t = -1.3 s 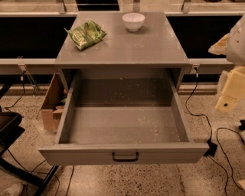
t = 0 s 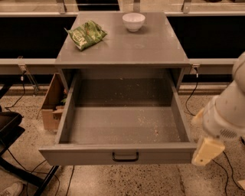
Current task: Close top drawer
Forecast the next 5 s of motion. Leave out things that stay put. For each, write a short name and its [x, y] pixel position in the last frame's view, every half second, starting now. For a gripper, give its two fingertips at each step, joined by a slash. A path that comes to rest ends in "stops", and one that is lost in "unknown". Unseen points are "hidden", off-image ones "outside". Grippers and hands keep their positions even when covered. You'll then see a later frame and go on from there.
grey drawer with black handle: [124, 116] [123, 116] [123, 116] [123, 116] [123, 113] [123, 108] [123, 105] [123, 100] [123, 98] [122, 94] [122, 90]
white robot gripper with yellow fingers: [192, 122]/[196, 164] [192, 158]/[197, 180] [193, 194]/[198, 194] [183, 182]/[188, 185] [175, 168]/[180, 172] [168, 155]/[171, 159] [165, 150]/[167, 154] [162, 145]/[164, 149] [161, 136]/[163, 140] [163, 131]/[165, 135] [164, 126]/[166, 129]

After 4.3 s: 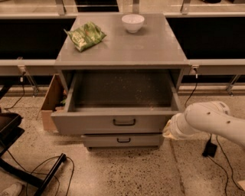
grey drawer with black handle: [122, 96] [122, 91] [123, 88] [123, 85] [122, 82] [122, 80] [122, 78] [122, 77] [122, 76] stops
white robot gripper with yellow fingers: [163, 133]/[165, 137] [164, 128]/[166, 131] [164, 122]/[166, 126] [164, 116]/[166, 120] [164, 110]/[166, 113] [165, 103]/[167, 107] [165, 99]/[167, 102] [165, 97]/[167, 100] [165, 94]/[167, 97] [166, 93]/[168, 96] [168, 96]/[170, 99]

